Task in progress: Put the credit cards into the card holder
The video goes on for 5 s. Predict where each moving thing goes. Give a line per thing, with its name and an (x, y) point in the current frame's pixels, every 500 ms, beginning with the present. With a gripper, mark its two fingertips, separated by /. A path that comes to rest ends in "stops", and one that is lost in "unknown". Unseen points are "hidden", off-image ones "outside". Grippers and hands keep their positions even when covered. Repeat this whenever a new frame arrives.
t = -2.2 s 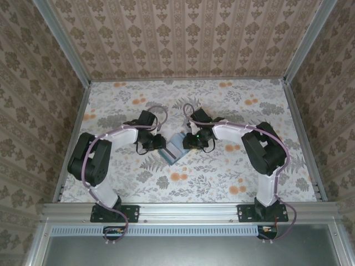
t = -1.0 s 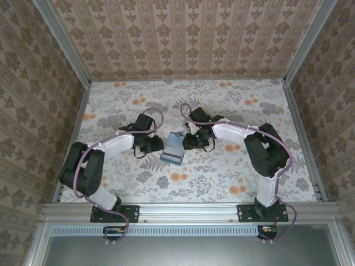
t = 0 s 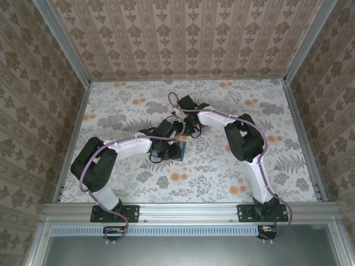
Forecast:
robot's left gripper: (175, 157)/(179, 157) (170, 138)/(176, 138) (171, 122)/(179, 120) (181, 120)/(188, 118) stops
robot's right gripper: (171, 137)/(176, 136) (174, 117)/(181, 117) (206, 109)/(216, 109) (206, 115)/(215, 114) (205, 117)/(215, 115) (204, 117)/(214, 115) (205, 117)/(215, 115) (206, 116)/(216, 115) (208, 114)/(215, 114) (210, 113)/(213, 113) (210, 110)/(211, 110)

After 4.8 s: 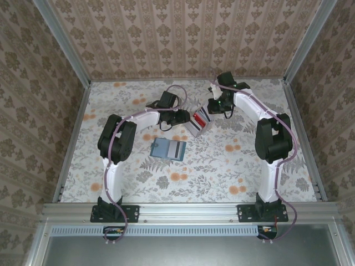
white card with black stripe: (207, 112) (204, 114) (192, 126) (176, 147) (174, 148) (172, 146) (171, 144) (169, 146) stops
robot's left gripper: (182, 122)/(188, 120) (182, 122)/(189, 120) (181, 116)/(188, 114) (159, 133)/(167, 131) (150, 146)/(156, 144) (151, 148)/(153, 147) (151, 148)/(154, 147) (151, 148)/(154, 147) stops
robot's right gripper: (210, 112)/(211, 112) (209, 110)/(209, 110) (194, 127)/(194, 127) (177, 146)/(178, 146) (176, 148)/(176, 148) (174, 146)/(174, 146) (172, 144)/(172, 144) (172, 146)/(172, 146) (172, 148)/(172, 148) (168, 149)/(169, 149) (165, 148)/(168, 149)

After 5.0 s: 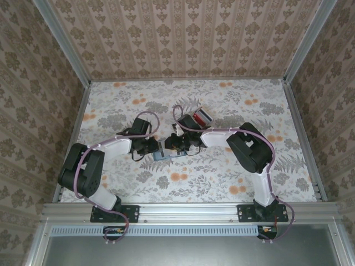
blue card holder: (169, 149) (172, 150) (172, 150) (171, 150) (172, 149) (173, 149) stops
robot's left gripper: (154, 149)/(157, 148) (156, 151)/(159, 150) (156, 151)/(159, 150) (155, 152)/(159, 151) (155, 149)/(163, 149) (154, 154)/(164, 155) (156, 150)/(162, 152) (159, 145)/(159, 145) (162, 142)/(162, 142) stops
robot's right gripper: (165, 148)/(168, 149) (174, 148)/(176, 148) (173, 148)/(174, 148) (169, 150)/(170, 150) (172, 148)/(174, 148) (173, 148)/(174, 148) (174, 148)/(175, 149) (175, 149)/(176, 149) (173, 146)/(175, 146) (167, 145)/(174, 146) (168, 146)/(175, 147)

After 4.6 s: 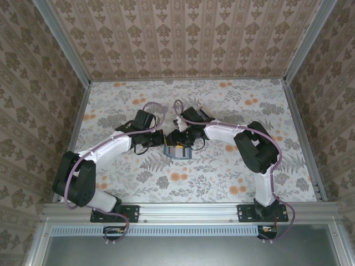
blue card holder: (177, 149) (175, 149) (173, 150) (171, 151) stops
robot's left gripper: (162, 141)/(162, 141) (162, 141)/(162, 141) (161, 140)/(161, 140) (160, 139)/(161, 139) (159, 140)/(159, 140) (152, 146)/(152, 146) (152, 146)/(152, 146) (148, 152)/(154, 149) (144, 137)/(151, 134) (166, 119)/(173, 117) (184, 119)/(191, 118)
robot's right gripper: (167, 145)/(174, 146) (169, 146)/(175, 147) (165, 146)/(173, 147) (164, 146)/(170, 147) (165, 148)/(172, 150) (165, 147)/(172, 149) (170, 146)/(177, 147) (184, 133)/(191, 135) (202, 113)/(210, 114) (206, 111)/(215, 110) (207, 115)/(215, 114)

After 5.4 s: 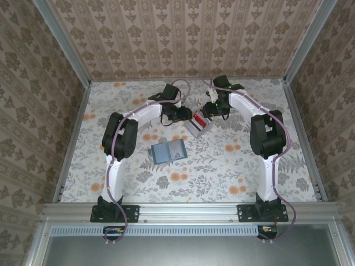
white card with black stripe: (204, 117) (205, 116) (206, 116) (206, 116) (206, 115) (206, 115) (207, 114) (208, 113) (209, 110) (210, 107) (199, 121)
robot's left gripper: (184, 120)/(190, 119) (184, 120)/(190, 119) (184, 121)/(190, 120) (184, 121)/(190, 120) (184, 121)/(190, 120) (184, 121)/(190, 120) (184, 121)/(190, 120) (184, 121)/(189, 120) (184, 121)/(190, 120) (183, 122)/(189, 121) (178, 118)/(184, 117)
robot's right gripper: (206, 116)/(214, 114) (207, 115)/(215, 115) (208, 115)/(216, 114) (209, 112)/(217, 111) (207, 112)/(216, 112) (208, 115)/(215, 114) (211, 112)/(218, 112) (212, 112)/(215, 111) (212, 109)/(213, 109) (212, 106)/(213, 106) (203, 120)/(204, 120)

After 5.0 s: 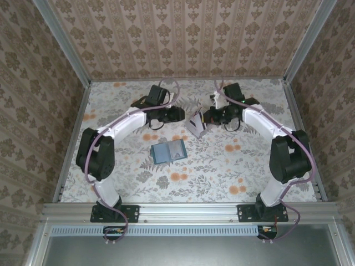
white card with black stripe: (199, 121) (186, 135) (182, 140) (177, 145) (172, 150) stops
robot's left gripper: (177, 118)/(184, 117) (154, 143)/(160, 141) (144, 155)/(150, 153) (145, 158)/(151, 156) (147, 158)/(151, 156) (150, 157)/(153, 156) (152, 155)/(155, 154) (154, 154)/(156, 153) stops
robot's right gripper: (202, 121)/(203, 121) (188, 134)/(189, 134) (179, 144)/(179, 144) (175, 146)/(175, 146) (175, 149)/(176, 149) (174, 148)/(175, 149) (172, 147)/(173, 148) (174, 147)/(175, 147) (176, 146)/(177, 146) (178, 146)/(178, 146) (174, 147)/(174, 147)

